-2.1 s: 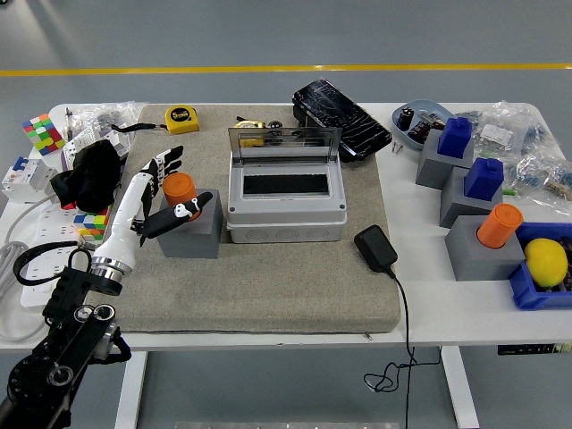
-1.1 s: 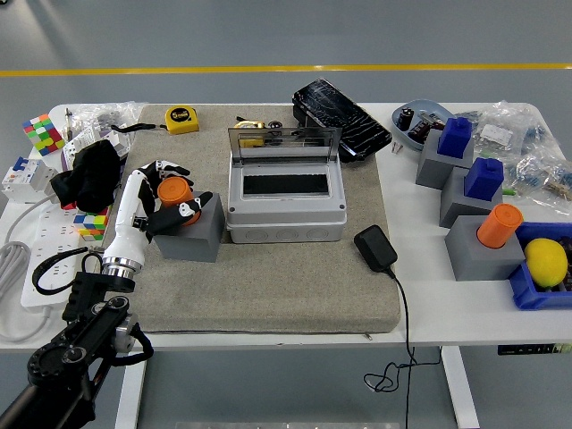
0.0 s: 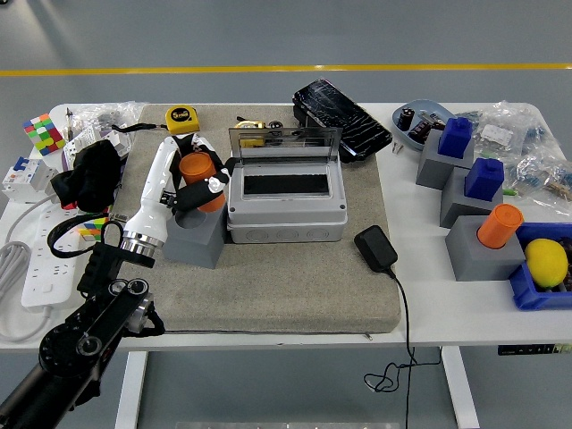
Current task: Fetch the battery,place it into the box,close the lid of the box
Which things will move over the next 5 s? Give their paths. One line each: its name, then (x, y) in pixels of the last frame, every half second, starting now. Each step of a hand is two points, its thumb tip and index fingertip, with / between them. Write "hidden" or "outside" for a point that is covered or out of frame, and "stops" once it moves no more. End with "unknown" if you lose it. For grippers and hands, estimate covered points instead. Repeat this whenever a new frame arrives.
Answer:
orange cylindrical battery: (203, 181) (276, 169) (302, 174) (291, 176) (287, 185) (279, 183) (278, 183) (283, 184) (297, 185) (294, 185) (285, 184)
white and black robot hand: (232, 161)/(217, 156) (308, 183)/(307, 156) (333, 190)/(333, 161) (322, 185)/(324, 159) (319, 205)/(341, 147) (326, 211)/(345, 151) (297, 208)/(303, 159) (277, 218)/(280, 174) (307, 227)/(311, 185) (331, 228)/(336, 186) (321, 195)/(322, 144)

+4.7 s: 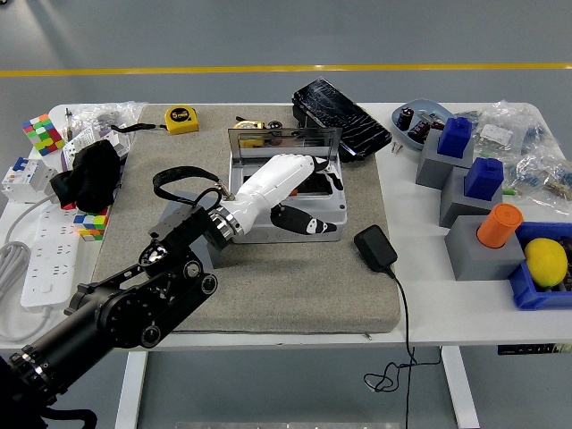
transparent box lid: (285, 142) (285, 142) (285, 142) (286, 151) (287, 172) (288, 177) stops
white and black robot hand: (335, 228)/(341, 187) (311, 174)/(309, 116) (311, 181)/(307, 117) (321, 207)/(320, 143) (326, 233)/(330, 171) (301, 200)/(294, 135) (208, 159)/(180, 107) (140, 161)/(105, 121) (124, 157)/(88, 119) (123, 150)/(88, 114) (124, 152)/(90, 116)

